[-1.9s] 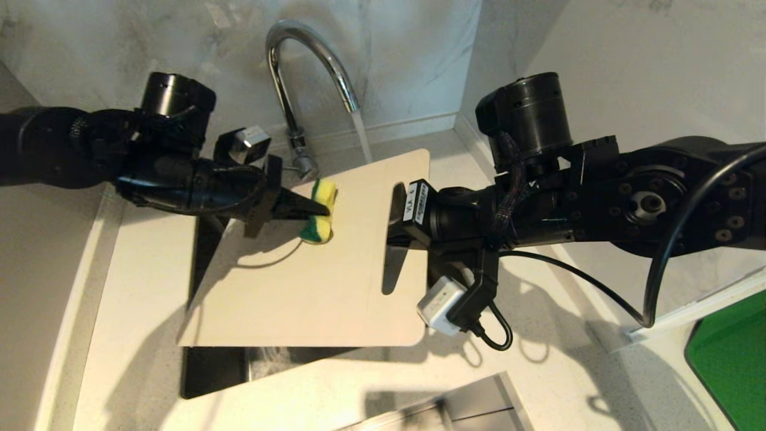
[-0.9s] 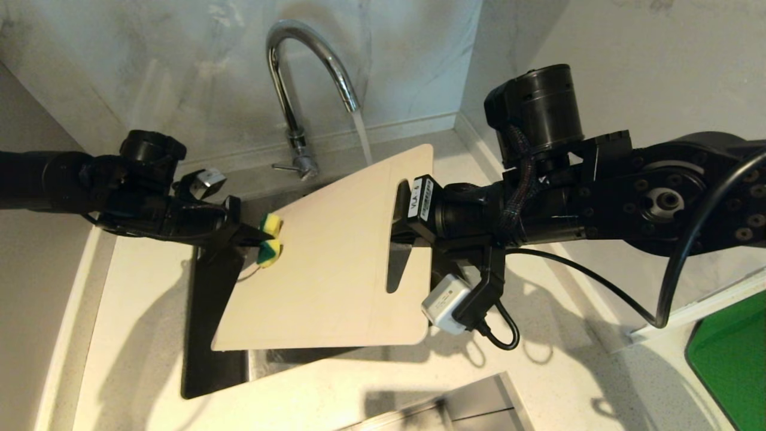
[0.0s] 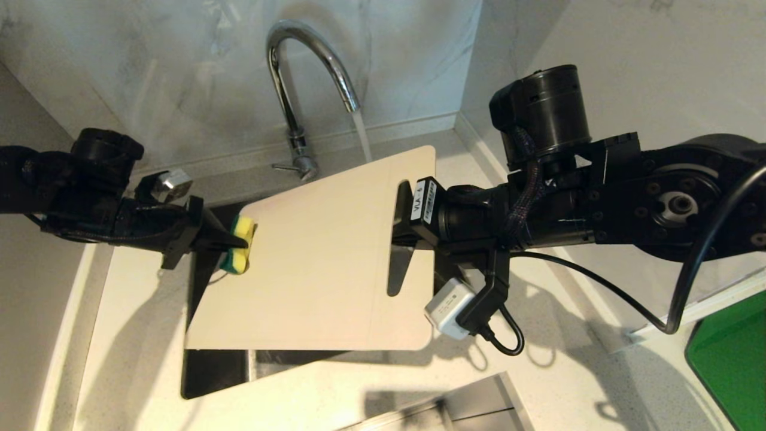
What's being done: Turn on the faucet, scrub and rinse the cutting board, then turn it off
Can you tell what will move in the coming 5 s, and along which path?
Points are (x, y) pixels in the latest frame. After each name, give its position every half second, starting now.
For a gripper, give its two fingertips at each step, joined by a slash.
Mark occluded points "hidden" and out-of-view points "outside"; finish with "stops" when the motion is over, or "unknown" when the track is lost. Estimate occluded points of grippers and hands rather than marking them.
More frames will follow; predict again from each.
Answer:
beige cutting board: (327, 260) (329, 262) (346, 260) (361, 251) (369, 256) (370, 249) (372, 236) (373, 228) (363, 230) (345, 238) (335, 238)
yellow and green sponge: (239, 244) (236, 223) (218, 211) (217, 188) (218, 191) (219, 193) (221, 194) (223, 195) (223, 196) (243, 216) (272, 229)
robot's left gripper: (240, 248)/(240, 248) (238, 230)/(239, 229) (222, 216)/(222, 215) (221, 194)/(221, 193) (223, 197)/(223, 196) (224, 198)/(224, 197) (225, 200)/(226, 199) (226, 200)/(227, 200) (227, 201)/(227, 201) (238, 213)/(239, 212) (275, 242)/(275, 242)
robot's right gripper: (392, 238)/(388, 235) (394, 240)/(389, 237) (406, 245)/(402, 242) (416, 233)/(412, 231) (419, 240)/(414, 239) (410, 229)/(405, 228) (412, 217)/(408, 216) (413, 212)/(409, 211) (406, 216)/(402, 214) (382, 219)/(378, 217) (385, 217)/(380, 215)

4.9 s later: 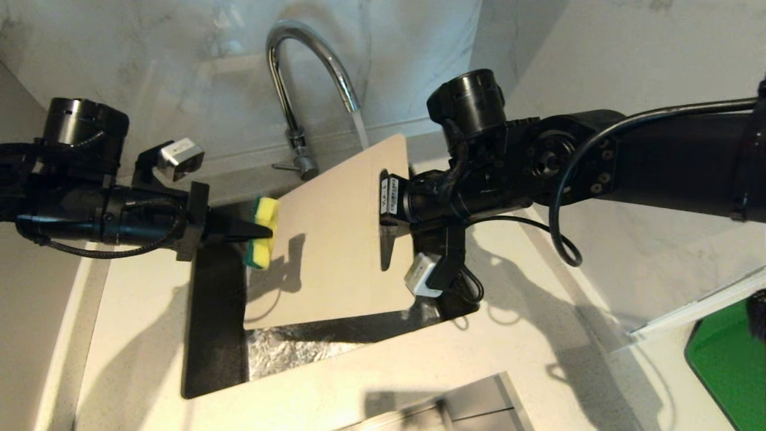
beige cutting board: (335, 242) (335, 231) (333, 229) (335, 226) (337, 223) (337, 221) (330, 223) stops
yellow and green sponge: (261, 232) (298, 217) (317, 191) (296, 211) (275, 231) (265, 233) (300, 201) (334, 169) (302, 192) (259, 219) (244, 232)
robot's left gripper: (264, 238)/(264, 237) (300, 219)/(301, 219) (324, 192)/(324, 191) (312, 208)/(313, 207) (274, 235)/(274, 235) (251, 249)/(251, 248) (294, 208)/(295, 207) (338, 171)/(339, 170) (305, 197)/(305, 196) (258, 224)/(258, 223) (243, 240)/(243, 239)
robot's right gripper: (383, 221)/(378, 220) (386, 210)/(381, 208) (384, 209)/(379, 207) (379, 208)/(374, 206) (380, 205)/(375, 203) (381, 202)/(376, 200) (380, 206)/(376, 204) stops

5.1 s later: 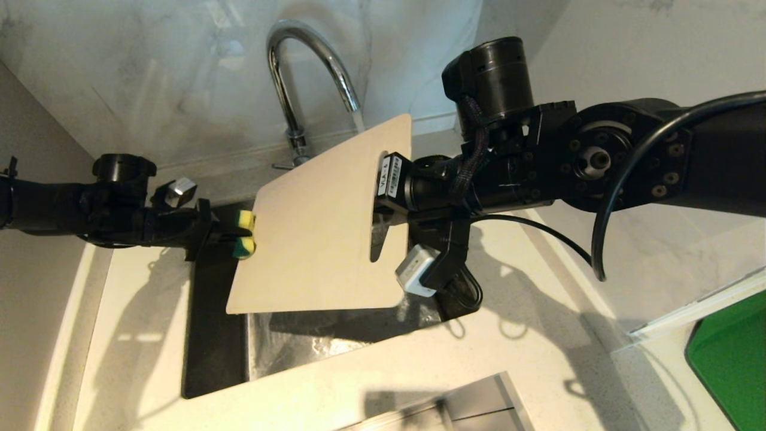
beige cutting board: (329, 225) (322, 223) (320, 220) (324, 217) (331, 215) (332, 215) (324, 221) (322, 243) (336, 285) (394, 295) (454, 302)
yellow and green sponge: (244, 233) (287, 205) (314, 233) (292, 258) (250, 269) (216, 271) (206, 265) (173, 211) (147, 195) (147, 207) (149, 219)
robot's left gripper: (247, 237)/(247, 237) (286, 208)/(287, 207) (322, 244)/(323, 243) (292, 267)/(292, 266) (247, 275)/(248, 274) (212, 279)/(213, 278) (206, 268)/(206, 268) (178, 215)/(178, 214) (154, 201)/(154, 200) (147, 210)/(147, 208) (156, 226)/(156, 225)
robot's right gripper: (375, 208)/(371, 206) (375, 206)/(371, 203) (378, 206)/(373, 204) (377, 203)/(372, 201) (380, 202)/(376, 199) (384, 202)/(379, 199) (385, 209)/(381, 206) (384, 230)/(379, 227) (397, 269)/(393, 267) (456, 298)/(452, 294) (513, 308)/(510, 304)

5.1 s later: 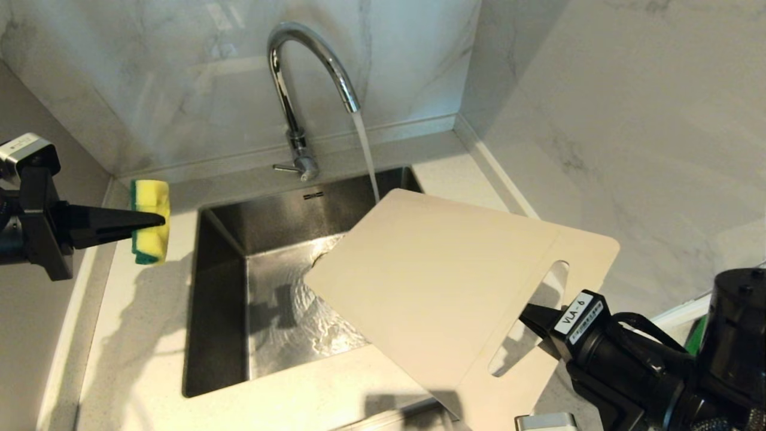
beige cutting board: (462, 302) (514, 289) (537, 292) (536, 310) (518, 324) (505, 330) (496, 335) (479, 334) (468, 334) stops
yellow and green sponge: (150, 221) (159, 216) (176, 221) (174, 221) (180, 223) (185, 224) (189, 227) (194, 231) stops
robot's left gripper: (157, 227)/(157, 226) (166, 221)/(166, 221) (179, 227)/(179, 226) (178, 226)/(178, 226) (182, 229)/(182, 228) (187, 228)/(188, 227) (191, 232)/(191, 232) (194, 234)/(194, 234) (199, 238)/(199, 238) stops
robot's right gripper: (520, 311)/(517, 307) (557, 310)/(555, 304) (578, 315)/(576, 310) (585, 355)/(584, 349) (556, 399)/(554, 389) outside/(527, 423) outside outside outside outside outside

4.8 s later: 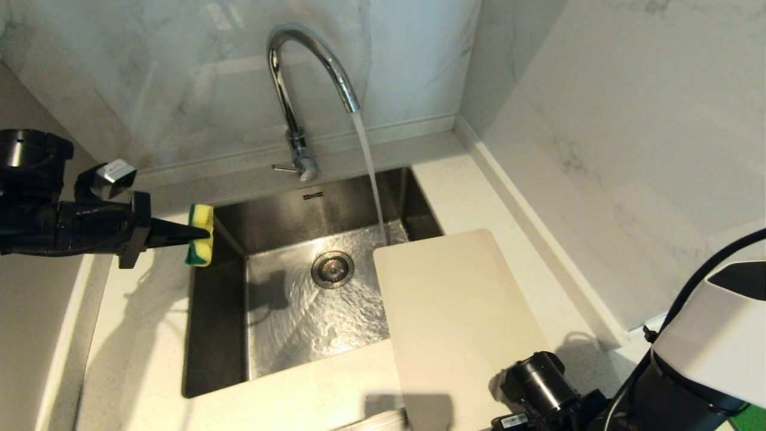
yellow and green sponge: (200, 235) (196, 231) (191, 230) (186, 229) (182, 228) (180, 230) (179, 232) (182, 235) stops
robot's left gripper: (201, 239)/(201, 238) (198, 236)/(199, 235) (192, 231)/(192, 231) (189, 235)/(189, 235) (184, 234)/(185, 233) (184, 234)/(185, 233) (181, 237)/(182, 236) (183, 239)/(184, 238) (187, 242)/(187, 241) stops
robot's right gripper: outside outside outside/(514, 424) (511, 417)/(515, 333) (475, 314)/(509, 243) (452, 249)/(508, 207) (506, 215)/(577, 186) (570, 235)/(652, 215) (617, 246)/(690, 232) (671, 257)/(674, 256) (758, 320)/(761, 319)

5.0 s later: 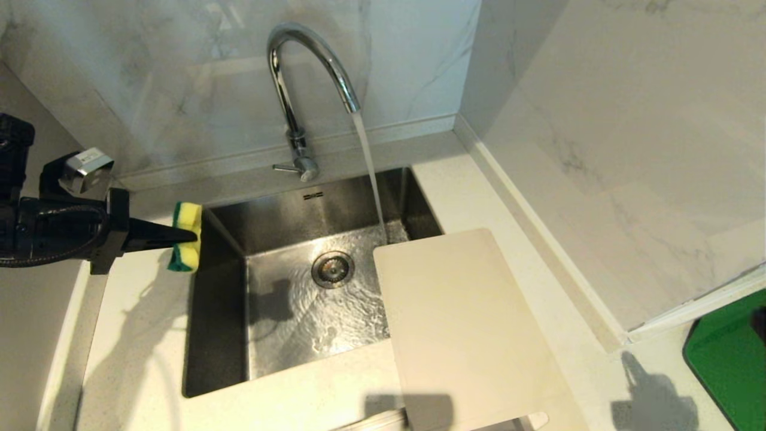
yellow and green sponge: (186, 237) (191, 247) (195, 249) (199, 253) (202, 257) (200, 263) (170, 300) (132, 322) (130, 331) (130, 337) (131, 339)
robot's left gripper: (189, 242)/(189, 242) (193, 252)/(193, 251) (197, 254)/(198, 253) (206, 260)/(207, 259) (208, 265)/(208, 264) (203, 264)/(204, 263) (172, 302)/(173, 301) (134, 325)/(135, 325) (132, 337)/(133, 336) (130, 341)/(136, 340) (110, 342)/(146, 332)
robot's right gripper: (758, 320)/(761, 319) outside outside outside outside stops

